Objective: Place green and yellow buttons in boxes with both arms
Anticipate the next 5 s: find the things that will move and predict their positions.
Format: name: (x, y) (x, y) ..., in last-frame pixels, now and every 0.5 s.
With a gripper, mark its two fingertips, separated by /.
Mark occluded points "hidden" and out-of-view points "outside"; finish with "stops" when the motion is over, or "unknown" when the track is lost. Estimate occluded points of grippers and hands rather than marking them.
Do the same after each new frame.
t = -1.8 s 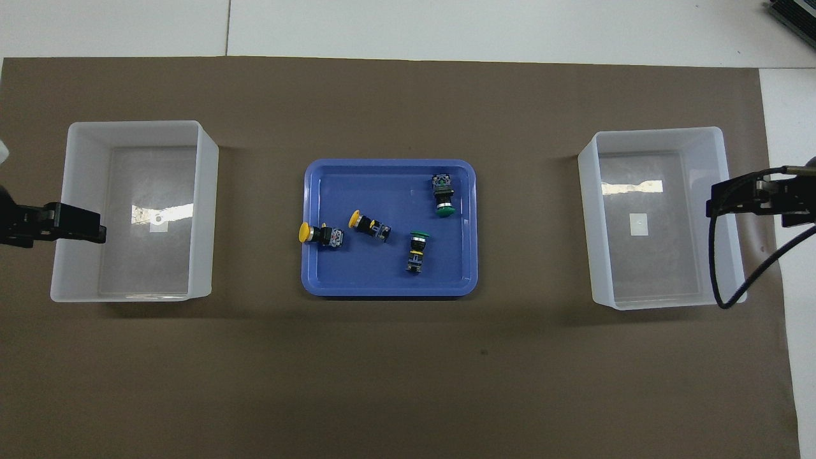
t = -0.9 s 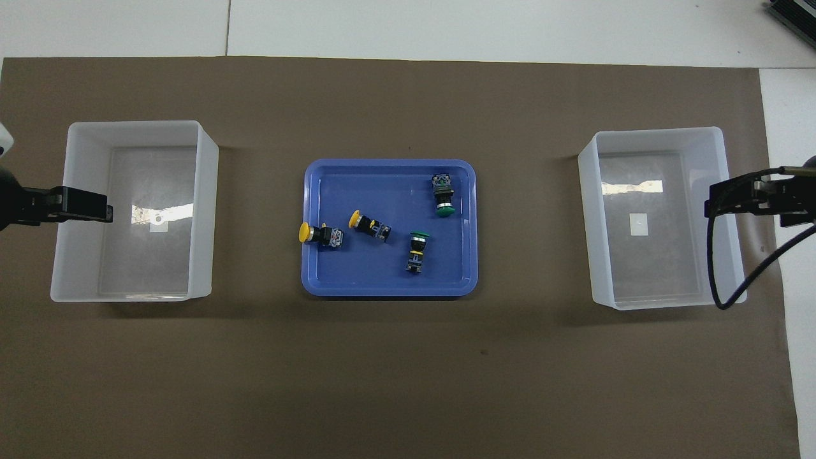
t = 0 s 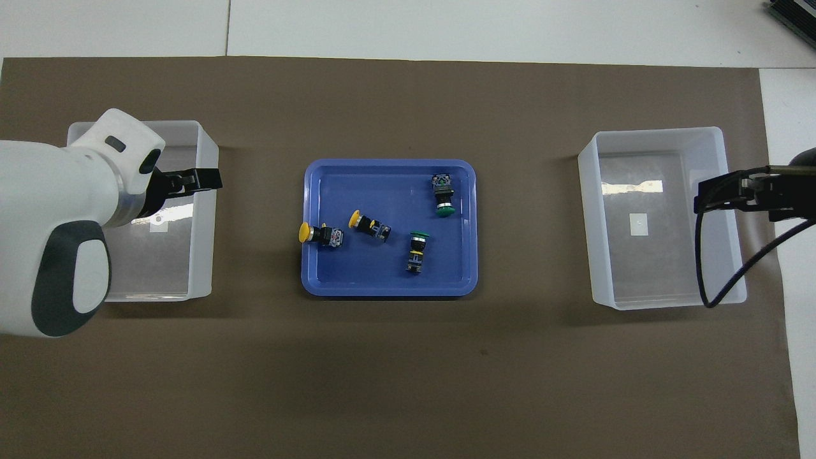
yellow button: (321, 235) (321, 235) (321, 235) (321, 235) (321, 235) (321, 235) (321, 235) (321, 235) (323, 232) (324, 226) (314, 204)
green button: (442, 195) (442, 195) (442, 195) (442, 195) hidden (442, 195) (442, 195) (468, 178) (552, 172) (646, 185) (668, 208)
robot's left gripper: (211, 180)/(157, 190) (253, 176)/(205, 190) (279, 183)/(238, 208) (287, 183)/(251, 215) (299, 196)/(270, 234) (319, 219)/(292, 257) (328, 219)/(305, 256) (329, 218)/(307, 253) (327, 217)/(316, 235) (327, 213)/(318, 228) (313, 188)/(303, 204)
robot's right gripper: (772, 213)/(701, 205) (706, 194)/(639, 191) (600, 182)/(541, 177) (526, 177)/(474, 175) (483, 175)/(436, 177) (462, 177)/(422, 181) (455, 183)/(430, 186) (461, 170)/(442, 170) (576, 152)/(554, 149) (662, 176)/(641, 177) (680, 197)/(661, 200)

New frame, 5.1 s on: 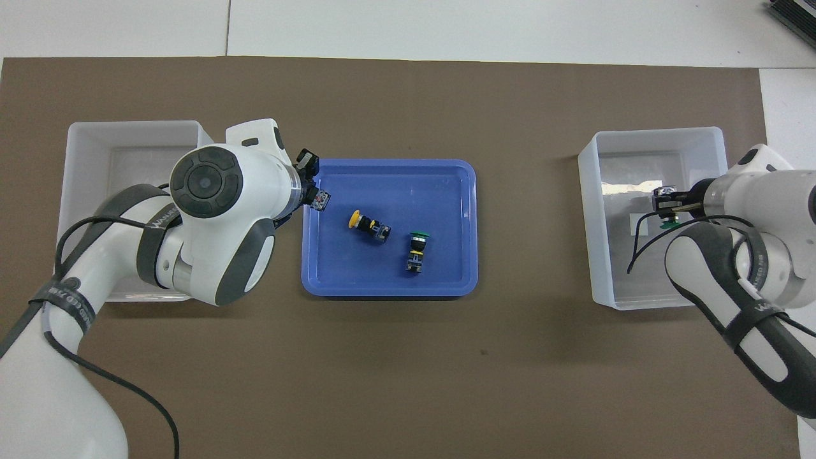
yellow button: (310, 195) (251, 181) (187, 177) (135, 178) (128, 184) (150, 197) (156, 201) (164, 199) stops
green button with yellow band: (417, 252) (417, 252) (417, 252) (417, 252) (417, 252) hidden hidden (501, 210) (563, 211) (647, 218) (641, 234)
robot's left gripper: (308, 180)/(298, 197) (250, 163)/(236, 180) (189, 162)/(170, 174) (126, 164)/(104, 170) (134, 174)/(113, 179) (160, 192)/(140, 196) (161, 194)/(142, 198) (159, 191)/(138, 195) (152, 186)/(129, 191) (157, 180)/(134, 185) (199, 179)/(178, 187)
robot's right gripper: (676, 196)/(657, 199) (677, 196)/(647, 200) (691, 180)/(642, 185) (582, 194)/(531, 191) (476, 229)/(427, 225) (446, 243)/(400, 240) (431, 253)/(409, 252) (472, 223)/(455, 220) (584, 205)/(566, 203) (657, 220)/(639, 221) (649, 235)/(633, 236)

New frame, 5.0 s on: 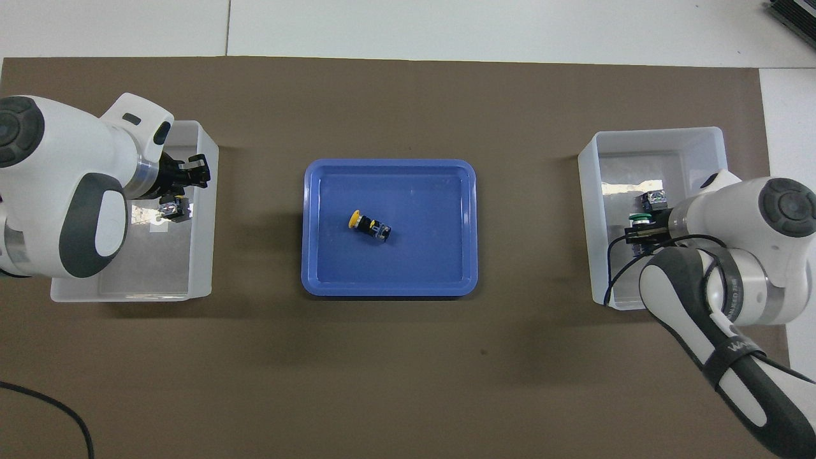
yellow button: (370, 226) (370, 226) (370, 226) (370, 226) (370, 226) (370, 226) (370, 226) hidden (272, 170) (213, 164) (137, 159)
robot's left gripper: (202, 179)/(180, 187) (239, 177)/(220, 187) (291, 181)/(275, 194) (348, 206)/(334, 222) (378, 219)/(366, 236) (382, 222)/(370, 238) (383, 224)/(374, 236) (365, 196)/(355, 208) (300, 164)/(289, 177) (226, 160)/(211, 170) (140, 155)/(122, 161)
robot's right gripper: (647, 235)/(632, 237) (642, 239)/(621, 241) (661, 229)/(616, 232) (697, 204)/(643, 204) (747, 195)/(681, 193) (768, 220)/(699, 217) stops

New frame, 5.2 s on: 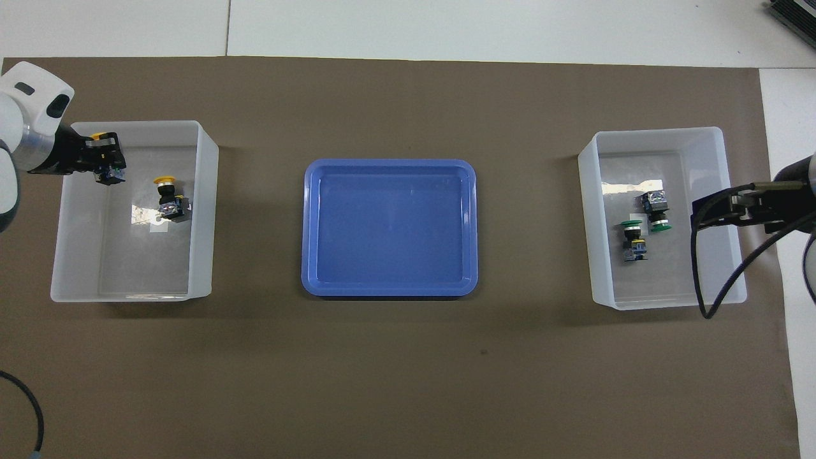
yellow button: (107, 157) (112, 179) (123, 199) (131, 198) stops
robot's left gripper: (118, 160)/(100, 165) (119, 183)/(102, 185) (131, 200)/(115, 202) (127, 194)/(102, 196) (110, 189)/(81, 191) (74, 187)/(42, 188) (67, 200)/(32, 202) (37, 225)/outside (74, 245)/(30, 245) (67, 248)/outside (80, 225)/(7, 223)

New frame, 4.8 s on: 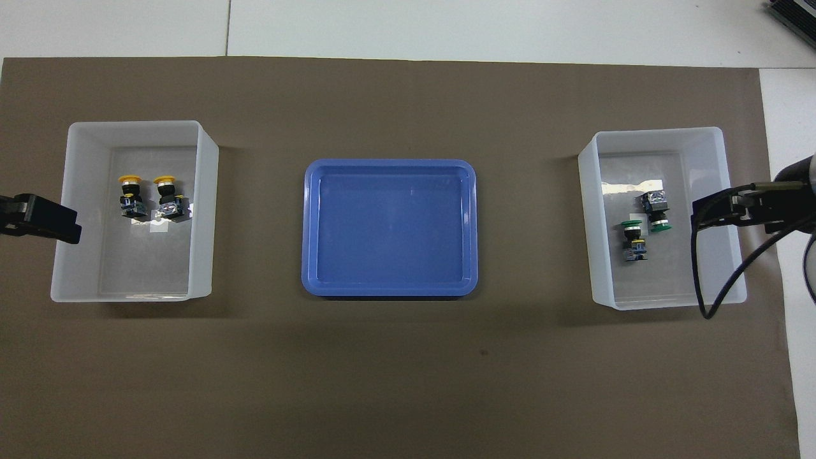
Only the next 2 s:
robot's left gripper: (70, 234)/outside (78, 226)/(3, 226) (54, 229)/outside (68, 230)/outside (78, 211)/(5, 209)

